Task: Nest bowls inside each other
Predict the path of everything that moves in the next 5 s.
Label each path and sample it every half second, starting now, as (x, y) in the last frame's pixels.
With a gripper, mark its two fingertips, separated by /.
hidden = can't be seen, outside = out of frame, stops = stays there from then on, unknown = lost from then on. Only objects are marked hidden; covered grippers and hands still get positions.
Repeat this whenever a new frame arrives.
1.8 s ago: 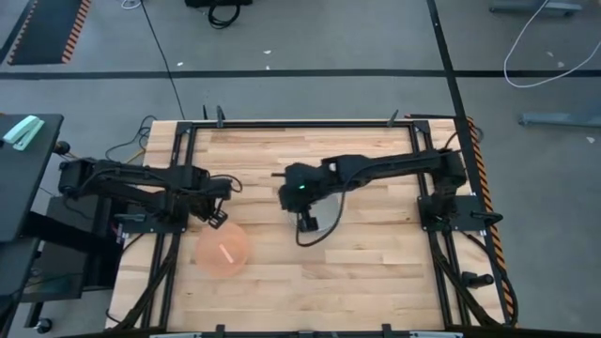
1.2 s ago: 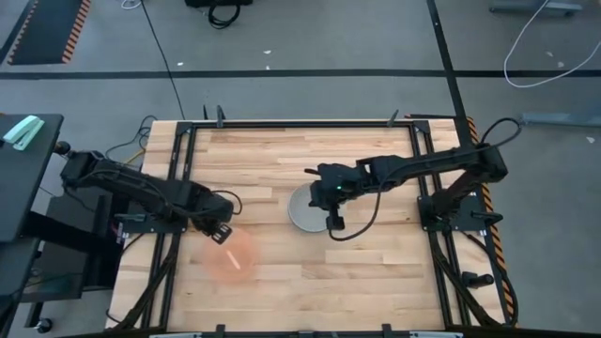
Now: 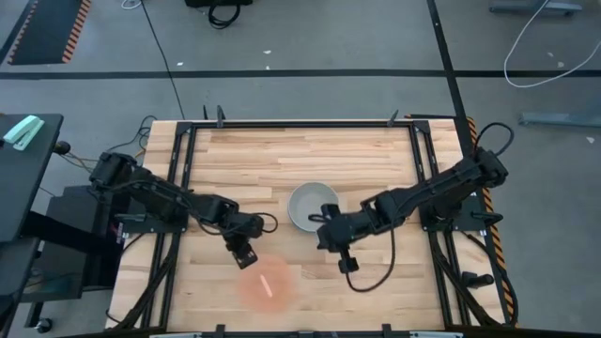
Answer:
pink bowl: (267, 284) (270, 286) (270, 286) (270, 286) (270, 286) (270, 286) (270, 286) (270, 286) (272, 287) (276, 290) (278, 292)
robot's left gripper: (247, 259)/(247, 260) (258, 241)/(258, 241) (243, 198)/(244, 199) (234, 169)/(235, 170) (228, 154)/(228, 154) stops
robot's right gripper: (318, 248)/(318, 248) (315, 270)/(314, 270) (299, 271)/(297, 266) (288, 267)/(285, 258) (283, 265)/(282, 256) (287, 267)/(287, 259) (291, 274)/(291, 266) (288, 273)/(289, 264) (283, 267)/(284, 259) (287, 275)/(288, 267) (287, 275)/(287, 267)

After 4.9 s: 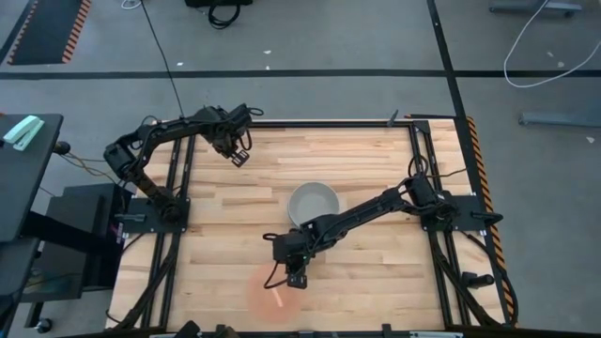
pink bowl: (276, 292) (284, 292) (291, 292) (296, 283) (299, 232) (302, 192) (308, 194) (318, 202) (316, 203) (314, 205) (313, 207)
robot's right gripper: (287, 274)/(287, 266) (289, 270)/(289, 266) (288, 265)/(288, 265) (290, 253)/(290, 253) (296, 205)/(296, 205) (311, 159)/(311, 159) (317, 167)/(317, 166) (326, 175)/(326, 175) (324, 179)/(324, 179) (320, 182)/(320, 182) (318, 185)/(319, 185)

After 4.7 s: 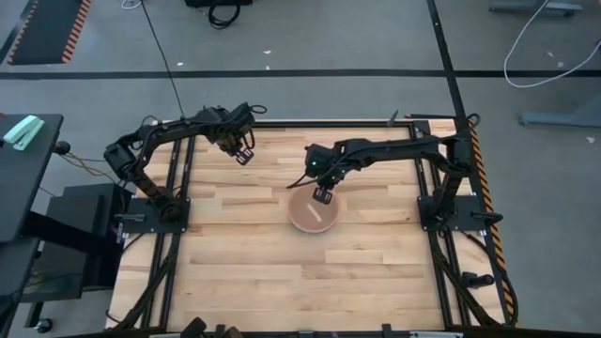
robot's left gripper: (233, 150)/(234, 150) (234, 150)/(234, 150) (233, 149)/(234, 150) (233, 149)/(234, 150) (234, 150)/(234, 151) (234, 150)/(234, 151) (237, 149)/(237, 150) (247, 152)/(247, 153) (245, 151)/(245, 152) (243, 167)/(243, 168) (251, 187)/(251, 188)
robot's right gripper: (320, 185)/(320, 185) (317, 185)/(318, 184) (317, 187)/(320, 182) (319, 182)/(322, 176) (329, 192)/(329, 192) (329, 193)/(329, 193) (320, 192)/(320, 191) (330, 198)/(330, 197) (355, 201)/(354, 200) (358, 233)/(358, 232) (367, 258)/(366, 256)

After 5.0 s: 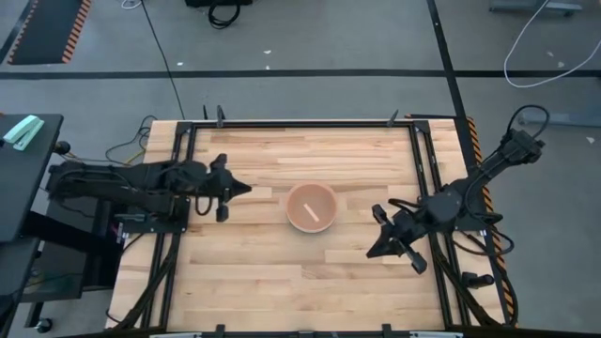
robot's left gripper: (251, 187)/(251, 188) (228, 170)/(228, 171) (230, 172)/(230, 173) (236, 176)/(236, 178) (238, 177)/(238, 177) (231, 166)/(231, 167) (220, 161)/(220, 162) (215, 161)/(215, 161) stops
robot's right gripper: (367, 258)/(366, 256) (401, 238)/(400, 237) (408, 231)/(406, 230) (404, 233)/(403, 232) (406, 232)/(405, 231) (419, 225)/(418, 224) (428, 219)/(427, 218) (435, 213)/(434, 212) (431, 216)/(430, 215) stops

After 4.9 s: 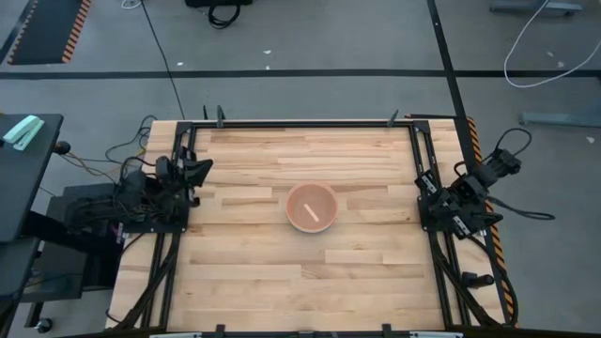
robot's left gripper: (212, 159)/(212, 160) (217, 161)/(217, 163) (227, 168)/(227, 169) stops
robot's right gripper: (431, 213)/(430, 212) (420, 220)/(420, 219) (408, 229)/(407, 229) (396, 239)/(395, 238) (392, 243)/(391, 242) stops

